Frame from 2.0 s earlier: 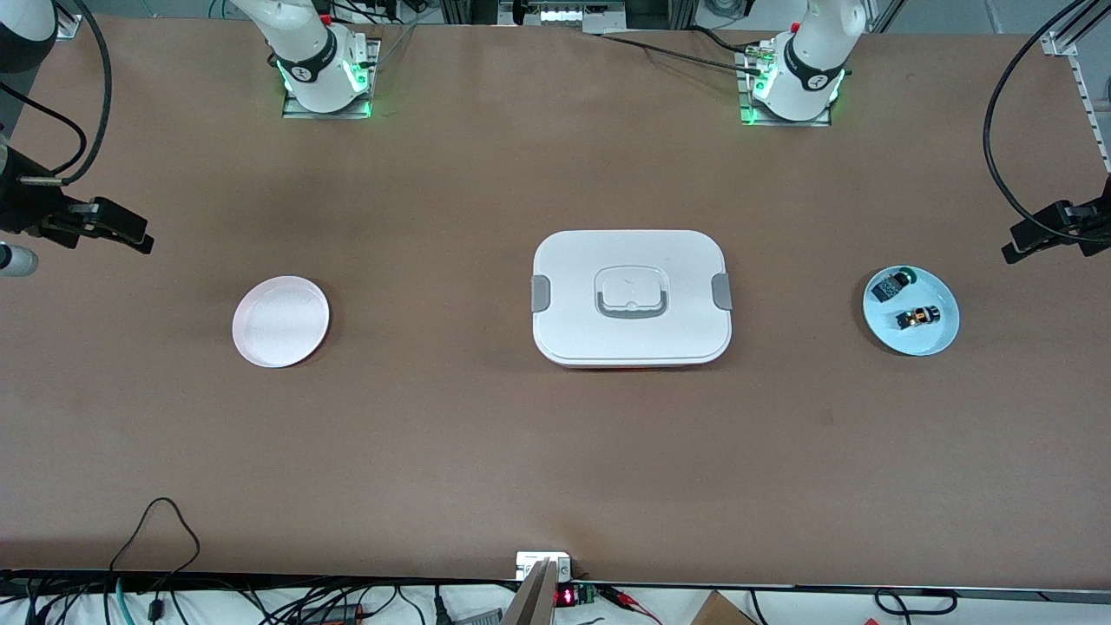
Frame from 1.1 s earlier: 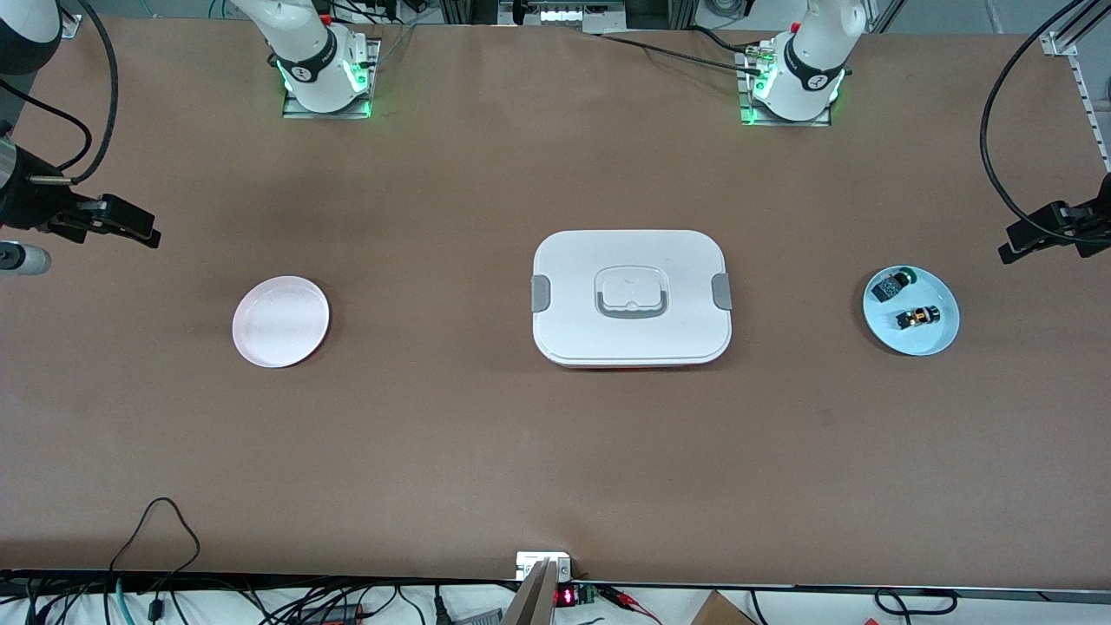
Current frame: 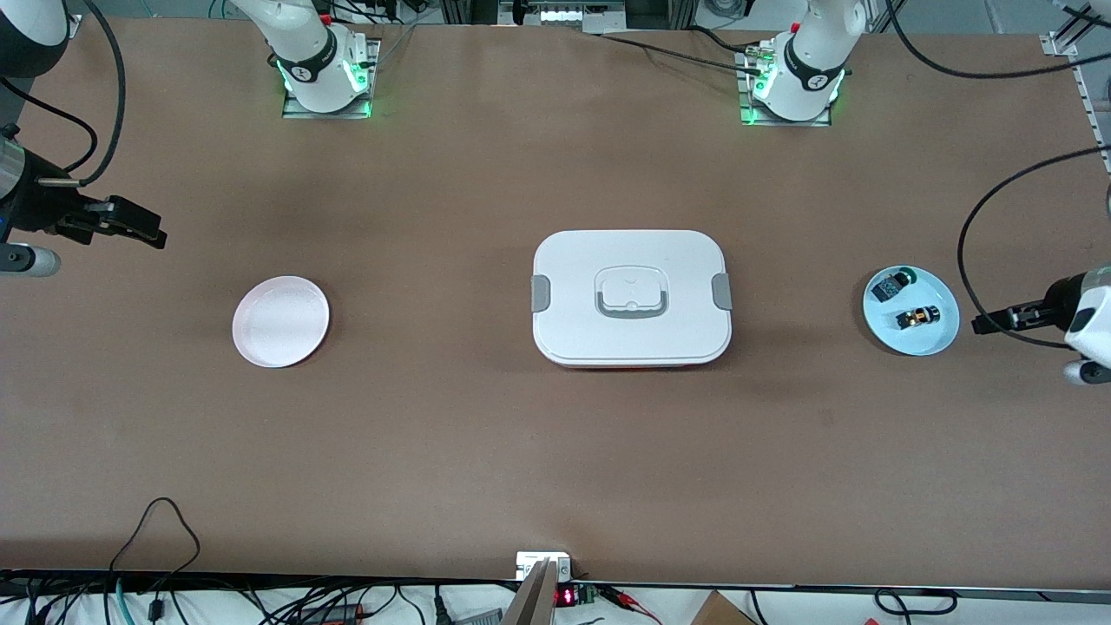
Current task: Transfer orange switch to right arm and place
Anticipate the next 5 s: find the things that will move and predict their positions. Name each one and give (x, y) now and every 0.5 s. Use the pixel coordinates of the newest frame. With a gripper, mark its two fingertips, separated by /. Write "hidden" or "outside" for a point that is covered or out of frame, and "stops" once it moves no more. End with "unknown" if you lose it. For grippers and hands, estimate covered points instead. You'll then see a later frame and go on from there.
orange switch: (918, 318) (918, 318) (918, 318) (918, 318) (918, 318) (918, 318) (918, 318) (909, 330) (896, 349) (831, 358) (732, 339)
robot's left gripper: (976, 328)/(1033, 318) (942, 344)/(990, 334) (914, 339)/(957, 328) (910, 334)/(953, 323) (903, 327)/(944, 316) (901, 327)/(942, 317) (903, 326)/(935, 320) (910, 328)/(943, 325) (899, 360)/(937, 364) (808, 352)/(844, 370) (721, 320)/(751, 362)
robot's right gripper: (91, 237)/(158, 241) (97, 236)/(164, 240) (94, 235)/(163, 236) (115, 235)/(179, 234) (143, 230)/(198, 227) (181, 229)/(225, 223) (203, 231)/(242, 224) (212, 229)/(250, 223) (253, 221)/(278, 212) (302, 214)/(302, 202) (363, 217)/(353, 201)

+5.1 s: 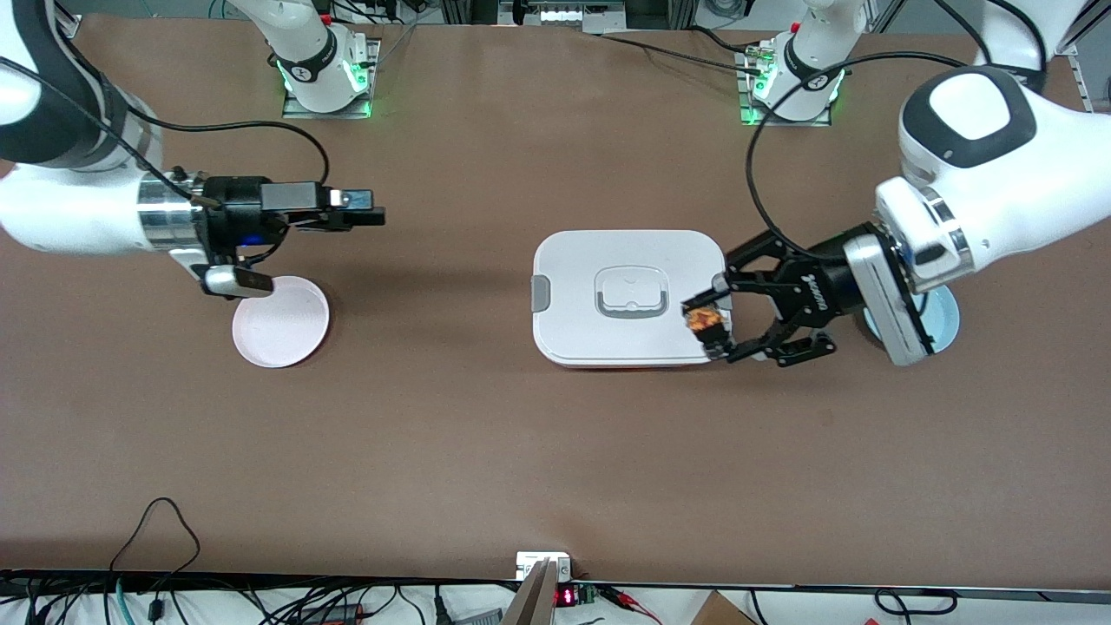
orange switch: (708, 332) (621, 285) (530, 241) (481, 207) (474, 205) (477, 212) stops
robot's left gripper: (696, 306)/(724, 355) (611, 252)/(628, 316) (524, 219)/(532, 279) (475, 175)/(479, 235) (471, 177)/(475, 237) (477, 186)/(482, 246) stops
robot's right gripper: (382, 214)/(371, 200) (434, 179)/(421, 179) (478, 175)/(463, 184) (482, 207)/(463, 222) (506, 190)/(493, 202) (480, 193)/(461, 205) (484, 193)/(469, 204) (486, 194)/(477, 203) (479, 199)/(469, 208) stops

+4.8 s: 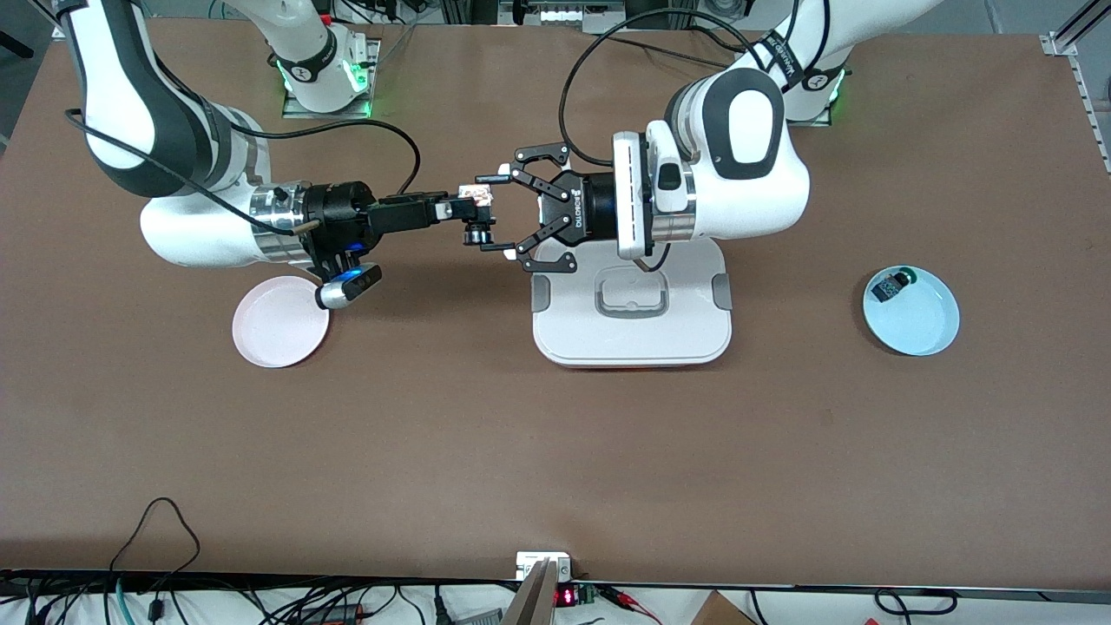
orange switch: (477, 215) (478, 215) (479, 215) (481, 211) (454, 205) (397, 220) (333, 241) (268, 262) (262, 286) (264, 306) (274, 310)
robot's left gripper: (475, 185)/(479, 245) (475, 187)/(480, 247) (480, 178)/(486, 255) (542, 233)/(558, 315) (681, 298)/(712, 384) (867, 243)/(903, 329) (982, 207)/(1022, 275) (987, 208)/(1036, 268) (979, 242)/(1047, 297) (1000, 246)/(1071, 290) (952, 219)/(1030, 226)
robot's right gripper: (478, 199)/(471, 205) (479, 201)/(474, 204) (481, 200)/(476, 203) (481, 198)/(477, 199) (457, 193)/(455, 192) (407, 191)/(413, 185) (324, 220)/(334, 208) (256, 261)/(266, 247) (237, 300)/(243, 284) (253, 314)/(258, 299) (265, 318)/(269, 303)

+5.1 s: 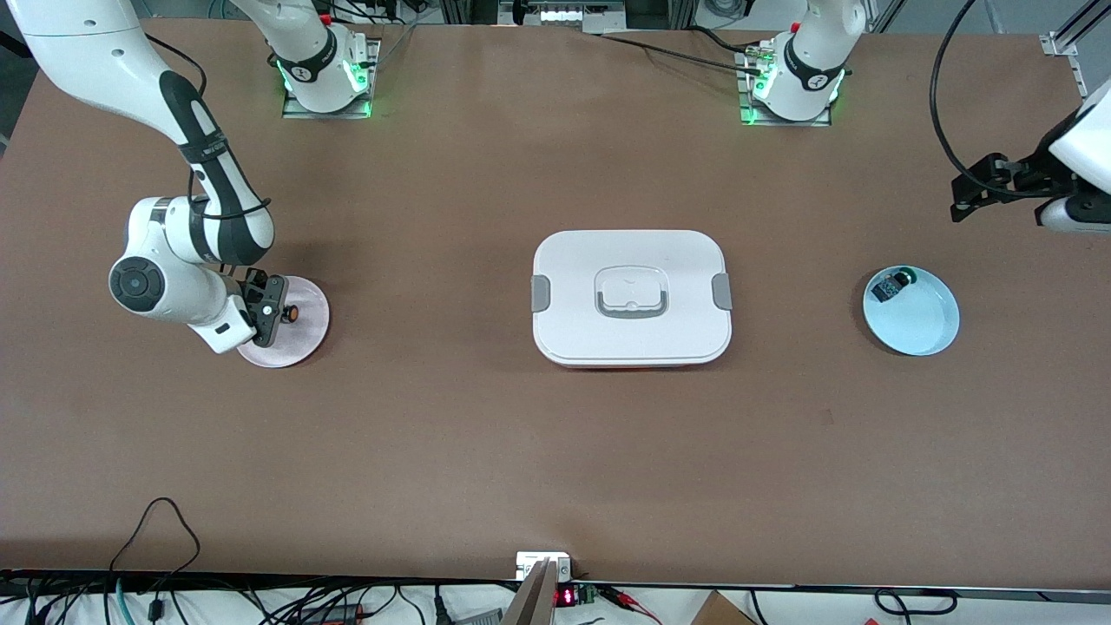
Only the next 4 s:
robot's left gripper: (957, 215)/(1035, 219) (964, 222)/(1037, 217) (956, 227)/(1031, 226) (955, 227)/(1028, 228) (965, 234)/(1033, 223) (963, 241)/(1027, 221) (975, 256)/(1041, 234) (976, 256)/(1043, 237) (983, 241)/(1053, 230)
robot's right gripper: (266, 318)/(270, 302) (259, 328)/(269, 295) (236, 335)/(264, 291) (230, 281)/(282, 259) (152, 216)/(223, 204) (66, 211)/(138, 211) (88, 189)/(156, 189) (67, 170)/(138, 170) (75, 178)/(145, 178)

